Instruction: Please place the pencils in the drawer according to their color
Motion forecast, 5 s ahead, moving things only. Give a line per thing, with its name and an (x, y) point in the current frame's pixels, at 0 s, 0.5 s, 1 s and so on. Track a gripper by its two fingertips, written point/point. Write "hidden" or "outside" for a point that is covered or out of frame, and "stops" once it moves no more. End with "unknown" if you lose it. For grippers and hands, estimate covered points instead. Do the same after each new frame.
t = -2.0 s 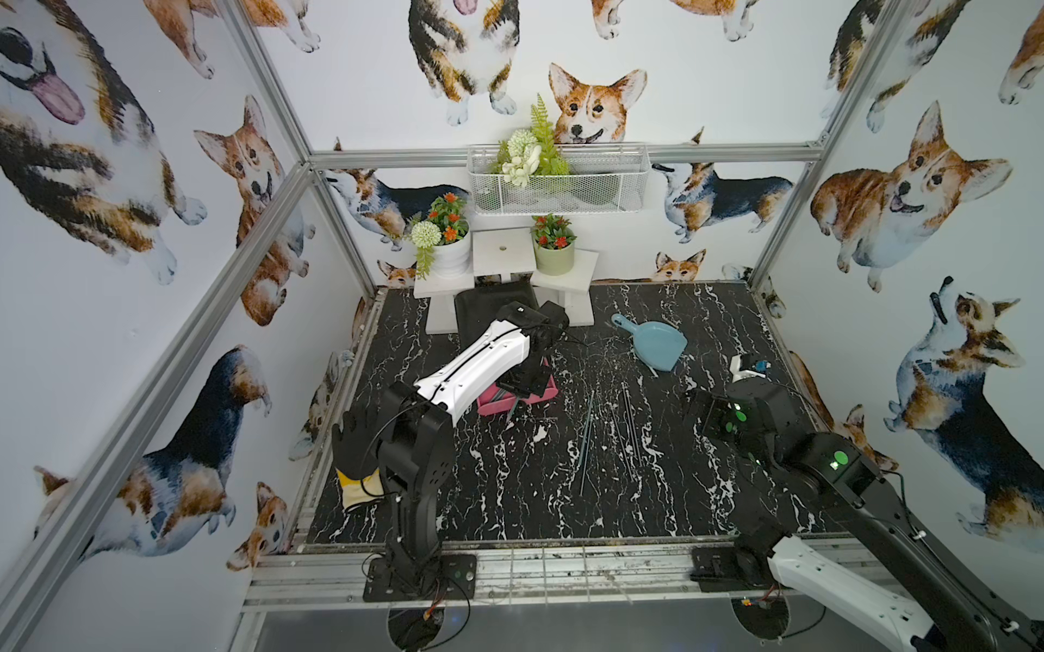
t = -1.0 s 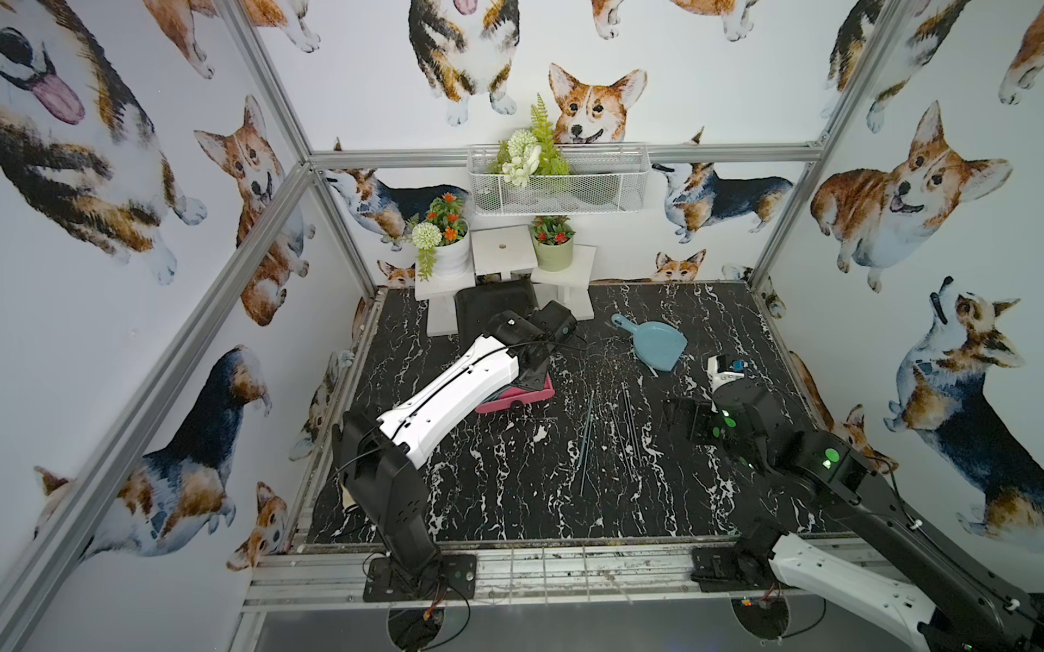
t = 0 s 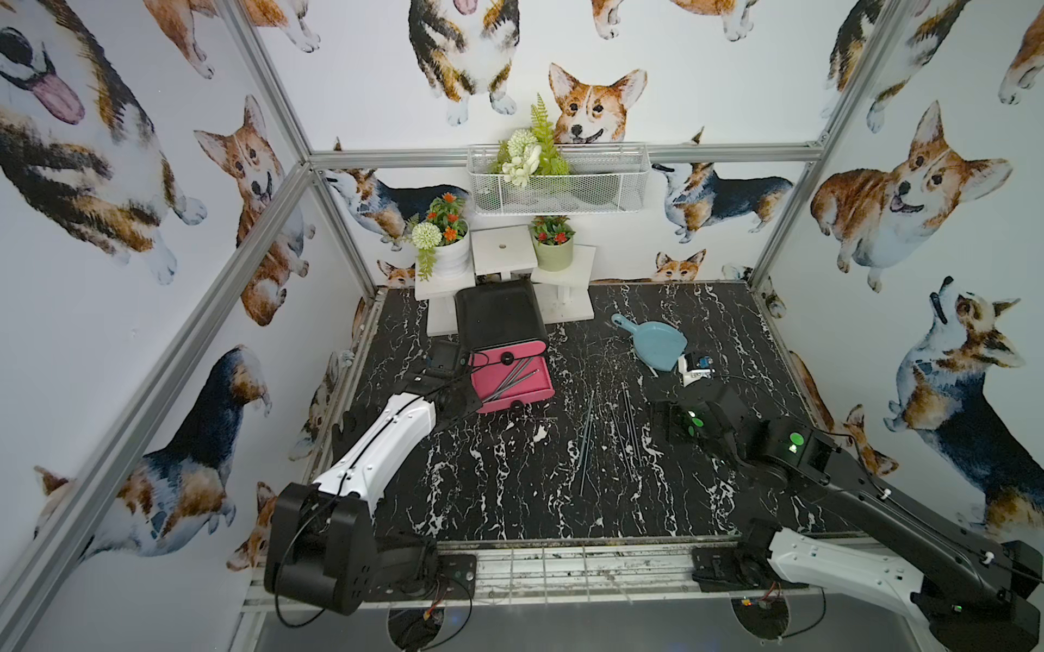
right gripper: (649, 424)/(654, 404) (649, 424)/(654, 404) (645, 425)/(650, 406) (641, 427)/(645, 407) (636, 429)/(641, 409) (597, 452)/(602, 434) (582, 451)/(592, 442) (573, 447)/(587, 443) (571, 445)/(586, 443) (576, 445)/(582, 445) (578, 438)/(585, 436)

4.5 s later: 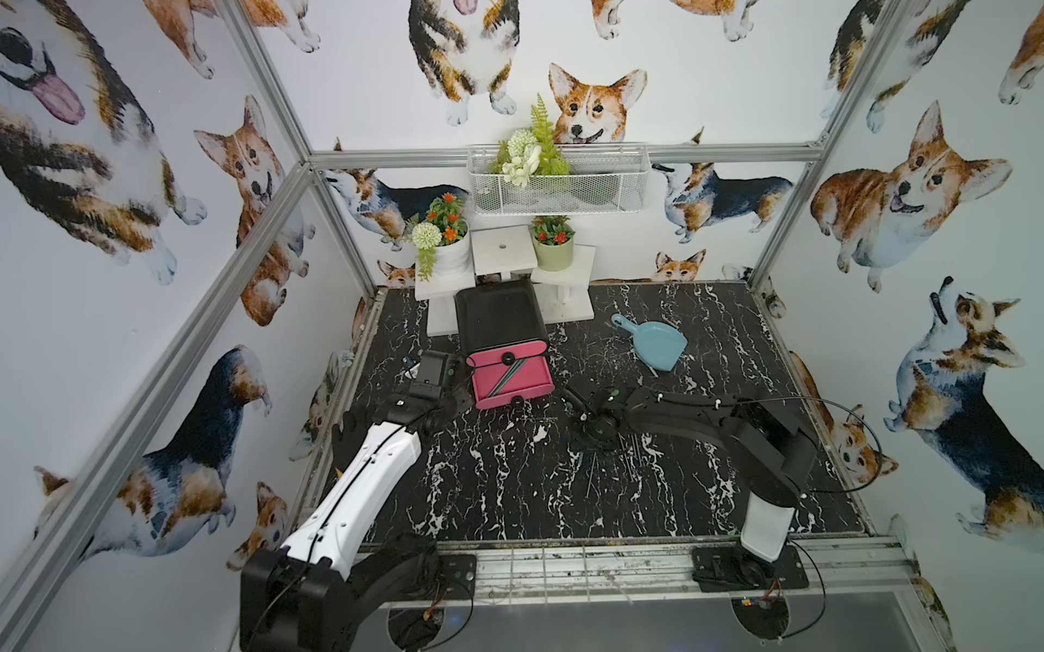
green pencil: (584, 443) (582, 441) (581, 439) (579, 437) (579, 437) (579, 437) (579, 437) (582, 430) (568, 408) (532, 403) (525, 399)
right gripper: (576, 445)/(582, 445) (578, 438)/(585, 436) (580, 432)/(587, 428) (582, 425)/(589, 419) (575, 435)/(587, 433) (570, 440)/(585, 440) (572, 439)/(583, 439) (579, 435)/(585, 435) (568, 425)/(573, 422) (534, 422)/(537, 417) (525, 413)/(529, 408)

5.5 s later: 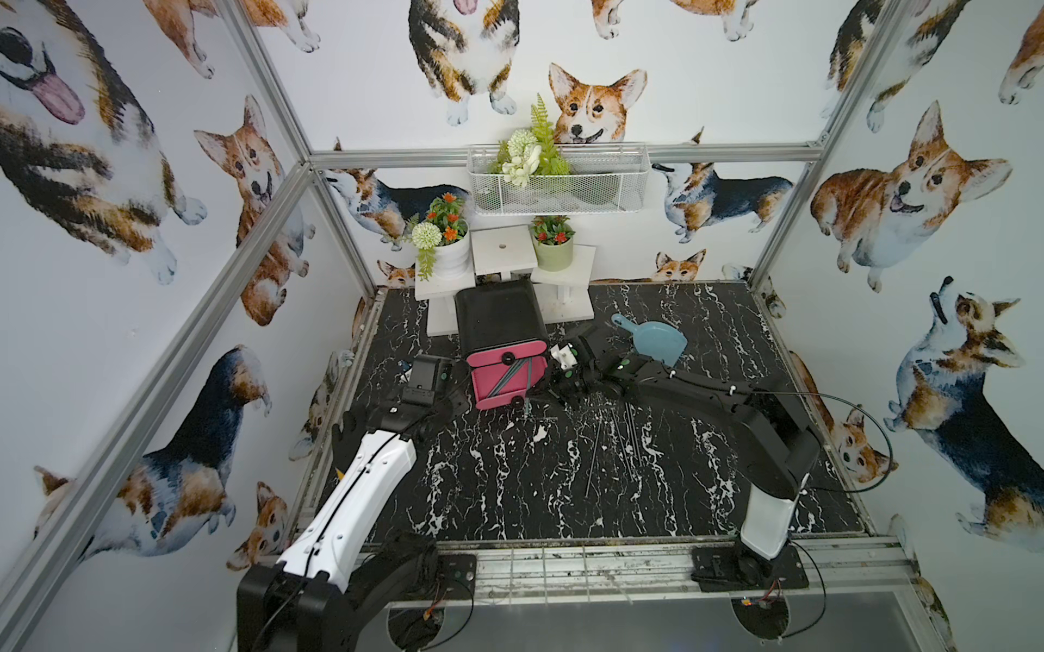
pink drawer: (512, 380) (509, 381) (505, 382) (502, 383) (502, 381) (502, 379) (501, 367) stops
green pencil: (527, 393) (516, 388) (506, 384) (498, 379) (498, 377) (498, 375) hidden hidden hidden hidden hidden
left gripper: (447, 414)/(457, 407) (449, 410)/(459, 403) (450, 406)/(460, 398) (452, 403)/(461, 394) (450, 403)/(460, 394) (449, 403)/(459, 394) (452, 409)/(461, 401) (458, 415)/(466, 407) (462, 418)/(471, 410) (470, 416)/(478, 408) (486, 411)/(494, 406)
right gripper: (525, 398)/(530, 393) (523, 388)/(529, 382) (522, 379)/(528, 372) (521, 376)/(527, 367) (523, 395)/(528, 386) (525, 415)/(528, 405) (519, 404)/(522, 394) (514, 397)/(517, 387) (516, 398)/(520, 387) (529, 402)/(531, 390) (559, 404)/(562, 388)

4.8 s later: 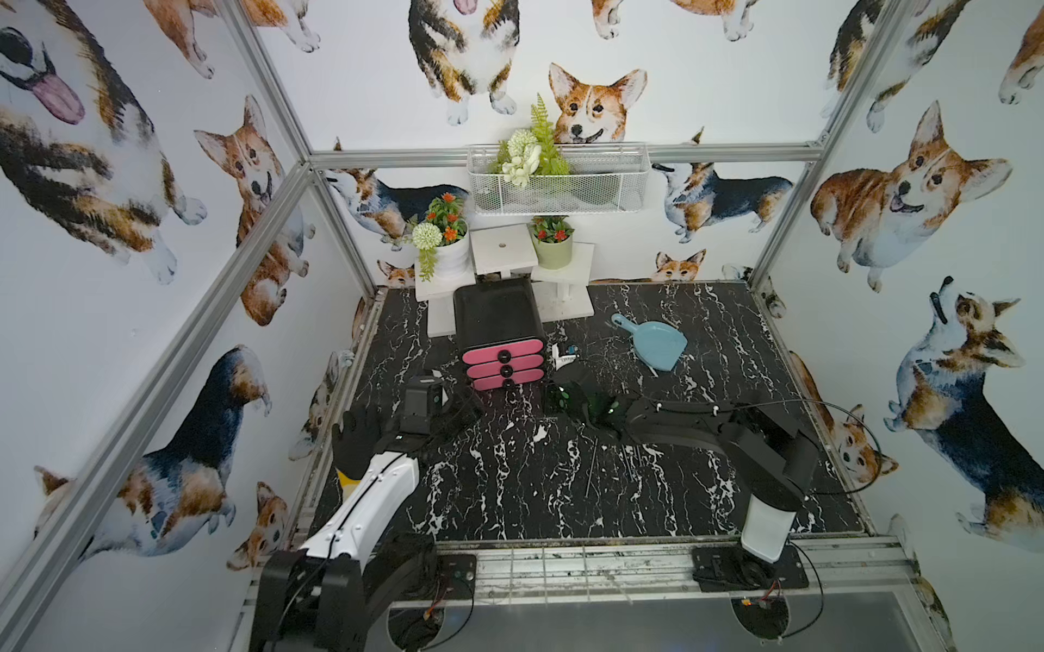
left gripper: (478, 412)/(485, 404) (499, 409)/(507, 407) (511, 409)/(519, 408) (523, 408)/(531, 409) (535, 407)/(543, 409) (512, 417)/(522, 419) (432, 407)/(439, 399) (444, 390)/(449, 380) (460, 390)/(462, 378) stops
right gripper: (542, 404)/(543, 390) (586, 404)/(590, 386) (600, 399)/(606, 381) (614, 394)/(622, 377) (628, 390)/(638, 372) (607, 409)/(618, 394) (527, 424)/(538, 411) (501, 401)/(514, 393) (499, 388)/(512, 381) stops

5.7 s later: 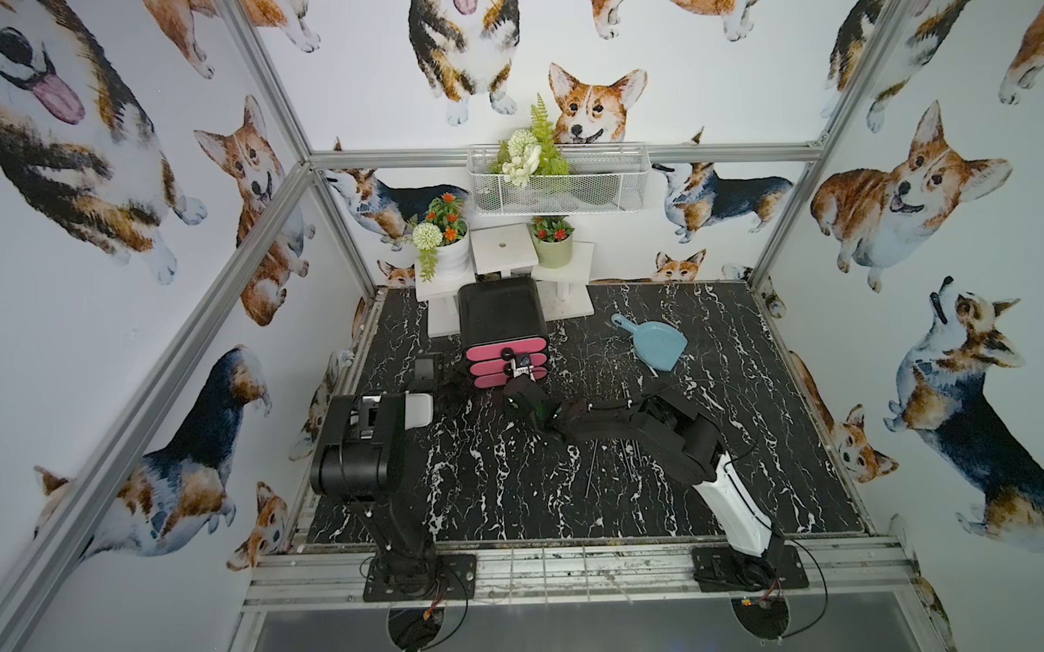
pink drawer: (511, 373) (511, 373) (511, 373) (511, 373) (511, 373) (511, 374) (515, 380) (518, 385) (524, 391) (532, 399) (537, 401)
right gripper: (501, 388)/(514, 381) (508, 394)/(519, 387) (510, 393)/(521, 386) (510, 388)/(520, 382) (510, 387)/(520, 382) (512, 386)/(518, 383) (517, 394)/(523, 391) (522, 403)/(529, 398) (530, 413)/(536, 408) (542, 427)/(548, 422) (564, 432)/(571, 419)

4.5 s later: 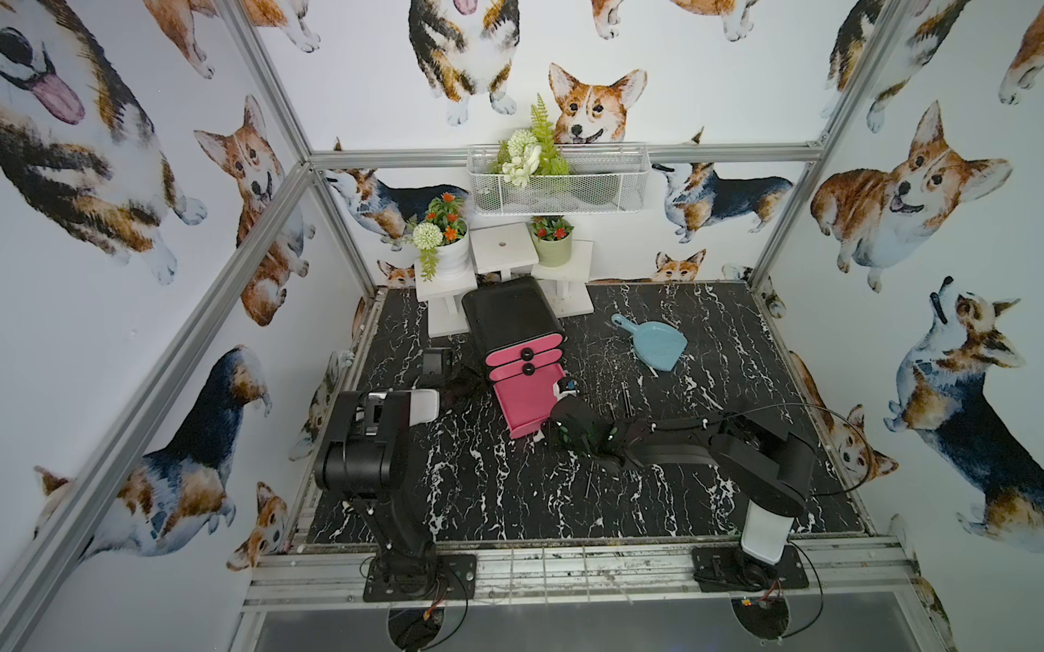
dark pencil: (631, 440) (631, 440) (631, 440) (631, 440) (631, 440) (628, 437) (606, 423) (563, 417) (520, 423) (519, 421) hidden
left gripper: (483, 386)/(483, 373) (480, 386)/(480, 373) (466, 391)/(466, 379) (462, 393)/(462, 381) (462, 393)/(462, 381) (461, 393)/(461, 381) (460, 393)/(460, 381) (460, 393)/(460, 381) (459, 393)/(459, 381) (446, 393)/(447, 382) (411, 396)/(413, 385)
right gripper: (542, 427)/(548, 422) (564, 432)/(571, 419) (627, 428)/(640, 424) (632, 438)/(647, 437) (629, 438)/(642, 438) (627, 435)/(634, 434) (604, 420)/(608, 417) (563, 418)/(568, 414) (554, 417)/(566, 411) (546, 419)/(560, 414) (527, 456)/(540, 448)

